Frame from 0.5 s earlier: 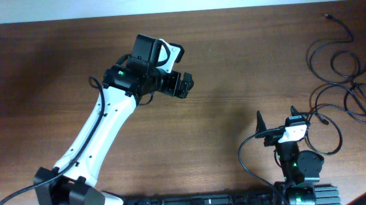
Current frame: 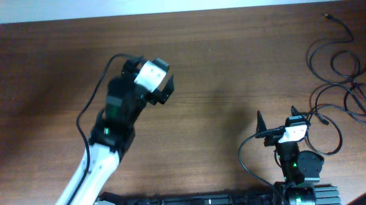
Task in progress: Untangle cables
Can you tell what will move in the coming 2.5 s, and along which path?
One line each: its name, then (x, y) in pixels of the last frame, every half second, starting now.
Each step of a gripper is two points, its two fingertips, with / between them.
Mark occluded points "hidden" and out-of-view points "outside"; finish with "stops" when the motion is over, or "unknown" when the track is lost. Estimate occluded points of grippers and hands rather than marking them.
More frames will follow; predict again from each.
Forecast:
robot's left gripper: (143, 57)/(172, 75) (97, 110)/(130, 114) (92, 121)/(124, 121) stops

